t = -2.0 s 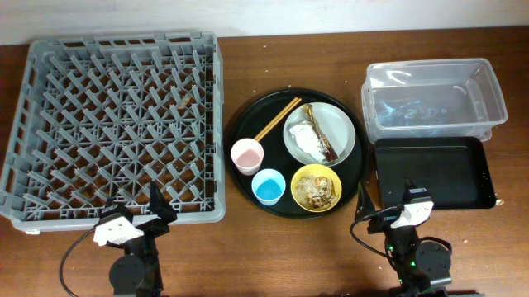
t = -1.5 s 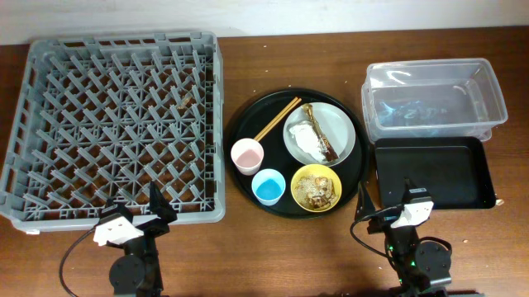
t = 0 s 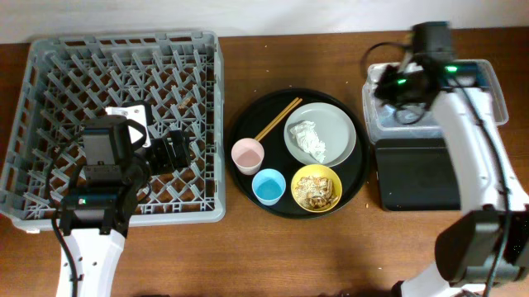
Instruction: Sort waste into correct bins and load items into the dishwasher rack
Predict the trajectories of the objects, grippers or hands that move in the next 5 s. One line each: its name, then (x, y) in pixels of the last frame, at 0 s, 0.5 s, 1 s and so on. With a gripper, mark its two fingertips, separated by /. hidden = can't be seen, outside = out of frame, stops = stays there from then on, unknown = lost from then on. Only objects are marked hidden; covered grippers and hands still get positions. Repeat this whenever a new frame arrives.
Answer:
crumpled white napkin: (308, 141) (360, 145) (412, 149) (414, 181) (406, 162) (403, 102) stops
robot's left gripper: (144, 144)/(186, 136) (144, 144)/(186, 136) (144, 144)/(186, 136) (144, 144)/(186, 136) (144, 144)/(186, 136) (144, 144)/(186, 136) (144, 144)/(186, 136) (144, 144)/(186, 136) (144, 144)/(186, 136) (146, 144)/(188, 136) (159, 143)/(198, 138)
robot's right gripper: (376, 97)/(376, 97) (296, 127)/(324, 122) (393, 111)/(393, 111) (416, 169)/(417, 170) (406, 139)/(406, 139) (399, 79)/(424, 83) (279, 186)/(294, 178) (277, 174)/(293, 166) (278, 174)/(294, 166) (276, 178)/(290, 170) (290, 194)/(304, 189)

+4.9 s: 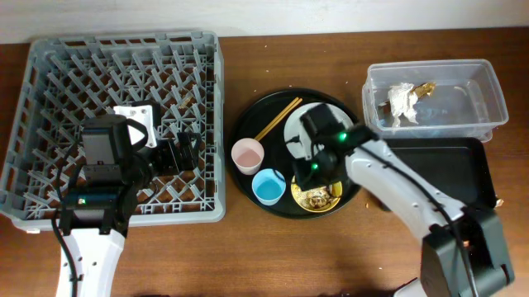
yellow bowl: (316, 188) (326, 184) (416, 151) (421, 148) (377, 146) (346, 171) (329, 181) stops
food scraps: (315, 191) (326, 188) (428, 166) (431, 177) stops
blue cup: (269, 186) (279, 192) (288, 196) (288, 196) (288, 196) (288, 196) (289, 196) (292, 197) (298, 198) (260, 147) (139, 144)
pink cup: (247, 156) (250, 166) (256, 172) stops
wooden chopstick: (269, 126) (261, 132) (261, 139) stops
wooden chopstick: (271, 128) (264, 133) (265, 139) stops
robot's left gripper: (159, 143)/(198, 138) (159, 143)/(199, 138) (159, 143)/(199, 138) (159, 144)/(199, 139) (160, 145)/(199, 140) (160, 149)/(200, 143) (164, 147)/(202, 142) (220, 156)/(253, 160) (148, 138)/(186, 127) (225, 118)/(222, 128) (139, 128)/(157, 119)
robot's right gripper: (296, 182)/(311, 178) (305, 190)/(306, 190) (410, 136)/(411, 136) (429, 138)/(429, 138) (371, 140)/(371, 140) (319, 156)/(320, 156) (302, 148)/(319, 144) (326, 136)/(360, 132) (311, 192)/(311, 192) (258, 107)/(258, 107) (297, 107)/(314, 102)

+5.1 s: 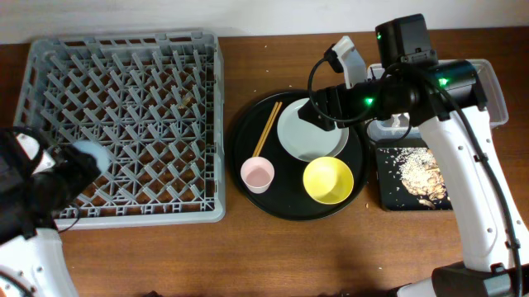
blue cup: (89, 158) (105, 173) (104, 172) (102, 170) (102, 170) hidden (102, 170) stops
pink cup: (257, 174) (257, 174) (257, 174) (251, 129) (230, 107) (178, 151) (154, 173) stops
robot's left gripper: (79, 176)/(100, 156) (84, 174)/(103, 155) (110, 130)/(138, 111) (165, 101)/(170, 94) (254, 116)/(252, 121) (132, 176)/(157, 165) (85, 115)/(139, 100) (71, 173)/(133, 160) stops
robot's right gripper: (300, 114)/(320, 108) (302, 116)/(323, 110) (266, 180)/(286, 171) (271, 106)/(271, 106) (249, 105)/(253, 91) (294, 138)/(333, 138) (308, 138)/(351, 136) (310, 138)/(353, 136) (315, 143)/(358, 140) (375, 173)/(423, 168) (368, 181)/(412, 177)

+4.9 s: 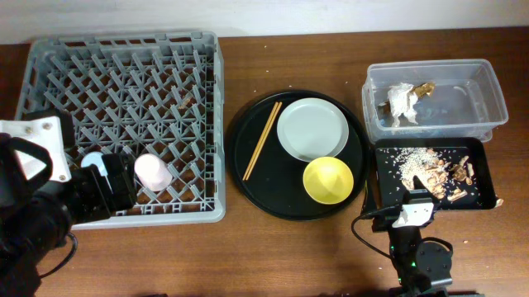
yellow bowl: (328, 180) (328, 180) (327, 181) (272, 168) (84, 95) (113, 109) (136, 120) stops
wooden chopstick: (260, 140) (260, 140) (261, 140) (261, 139) (261, 139) (261, 139) (261, 139) (260, 140) (244, 143) (204, 131) (209, 127)
robot's left gripper: (71, 173)/(133, 160) (115, 144)/(169, 139) (294, 169)/(316, 177) (283, 159)/(283, 159) (67, 105)/(67, 105) (106, 108)/(118, 108) (237, 105)/(261, 109) (254, 130)/(265, 134) (260, 140)/(260, 140) (196, 120)/(216, 119) (252, 156)/(265, 159)

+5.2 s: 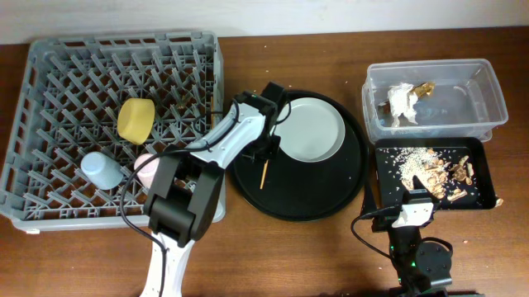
grey plate: (309, 130) (309, 130) (309, 130) (309, 130) (279, 120) (131, 69) (77, 94) (80, 112) (84, 115) stops
wooden chopstick: (268, 148) (264, 156) (245, 148) (222, 137) (204, 128) stops
robot's left gripper: (258, 160)/(262, 161) (265, 170)/(273, 171) (205, 123)/(210, 122) (267, 117)/(282, 118) (282, 143)/(282, 143) (98, 76)/(98, 76) (51, 99)/(51, 99) (56, 107)/(99, 101) (78, 173)/(143, 163) (122, 196)/(169, 186) (136, 193)/(178, 184)

